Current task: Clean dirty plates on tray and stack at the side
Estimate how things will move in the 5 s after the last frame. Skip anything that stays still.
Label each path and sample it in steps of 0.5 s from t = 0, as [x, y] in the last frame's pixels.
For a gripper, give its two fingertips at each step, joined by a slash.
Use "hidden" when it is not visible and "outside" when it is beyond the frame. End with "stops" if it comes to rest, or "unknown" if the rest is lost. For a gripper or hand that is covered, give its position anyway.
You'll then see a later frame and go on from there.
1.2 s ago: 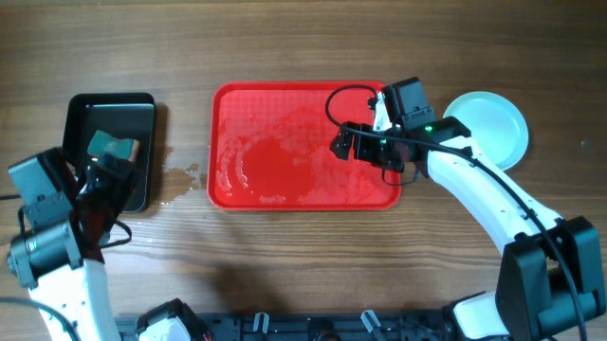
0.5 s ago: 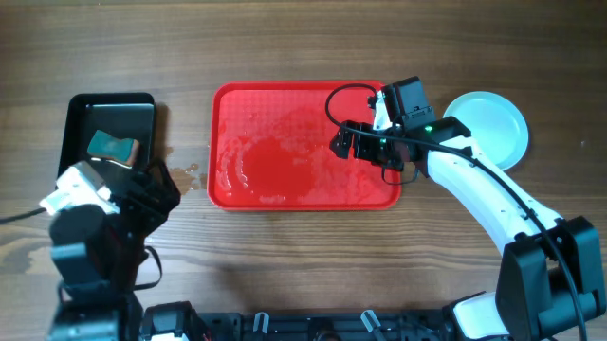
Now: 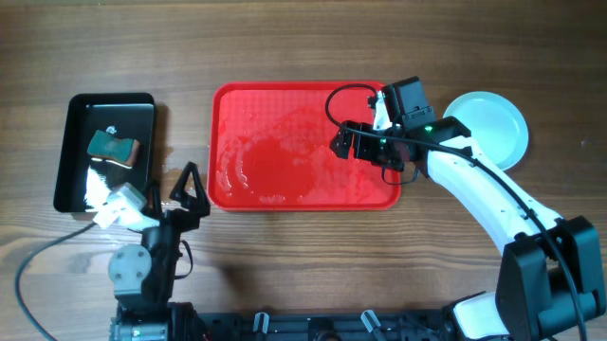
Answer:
robot's left gripper: [148, 175]/[186, 162] [147, 179]/[191, 171] [149, 182]/[194, 174] stops
robot's right gripper: [332, 145]/[370, 155] [332, 145]/[370, 155] [332, 145]/[370, 155] [332, 145]/[370, 155] [332, 145]/[370, 155] [332, 145]/[370, 155] [352, 135]/[393, 144] [388, 111]/[435, 121] [427, 149]/[467, 160] [450, 159]/[484, 172] [463, 165]/[499, 180]

